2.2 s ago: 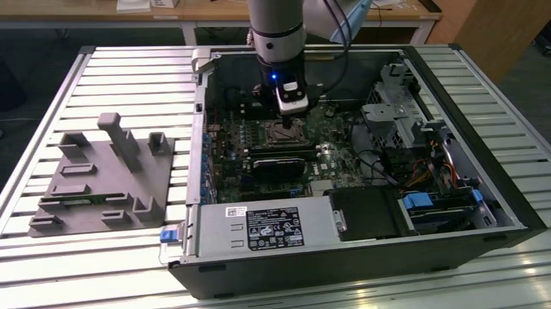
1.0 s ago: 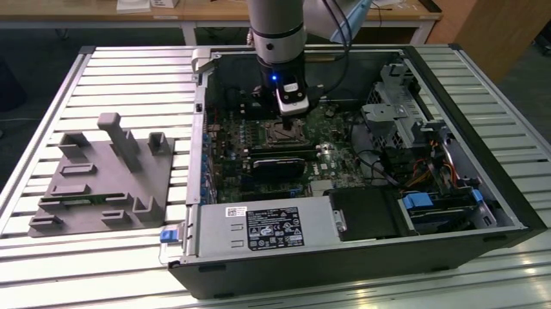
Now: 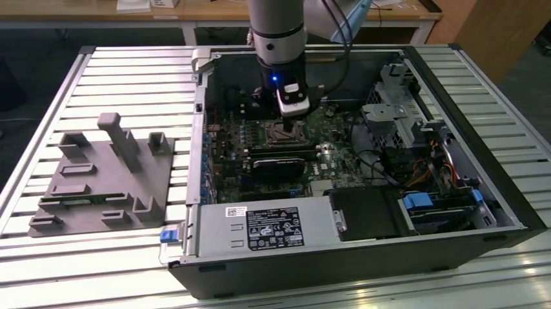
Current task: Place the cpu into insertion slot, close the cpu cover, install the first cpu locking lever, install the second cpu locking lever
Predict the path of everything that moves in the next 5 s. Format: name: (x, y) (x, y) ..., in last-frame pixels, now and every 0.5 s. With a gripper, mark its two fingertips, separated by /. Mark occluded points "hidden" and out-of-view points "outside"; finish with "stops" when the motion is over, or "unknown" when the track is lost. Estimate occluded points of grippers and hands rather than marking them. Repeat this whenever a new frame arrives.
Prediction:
gripper: (290, 134)/(290, 134) (290, 133)/(290, 133) (291, 135)/(291, 135) (291, 137)/(291, 137) (292, 138)/(291, 138) (292, 139)/(291, 139) (290, 140)/(290, 140) (289, 140)/(288, 140) (287, 141)/(286, 141) (282, 144)/(282, 144) (281, 144)/(280, 144)

